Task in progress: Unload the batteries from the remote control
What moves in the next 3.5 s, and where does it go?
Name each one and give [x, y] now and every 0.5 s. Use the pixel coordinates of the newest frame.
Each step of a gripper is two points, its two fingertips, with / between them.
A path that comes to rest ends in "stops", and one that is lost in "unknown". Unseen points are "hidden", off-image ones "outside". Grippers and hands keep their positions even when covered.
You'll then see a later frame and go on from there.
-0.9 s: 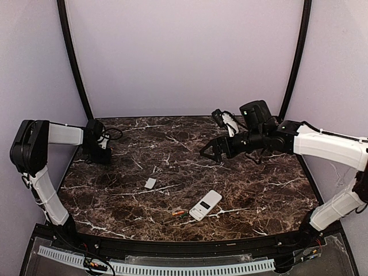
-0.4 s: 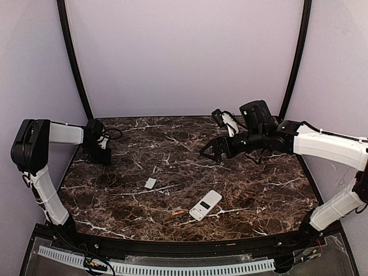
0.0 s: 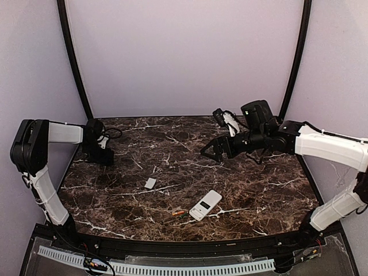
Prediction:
left gripper: [104, 165]/[113, 164] [104, 161]/[109, 155] [104, 159]/[106, 149] [104, 163]/[106, 153] [105, 166]/[107, 156] stops
right gripper: [201, 152]/[203, 155] [213, 137]/[216, 141] [232, 125]/[235, 131] [259, 132]/[261, 138] [269, 149]/[271, 156] [272, 154]/[274, 161] [272, 148]/[274, 157] [272, 149]/[274, 157]

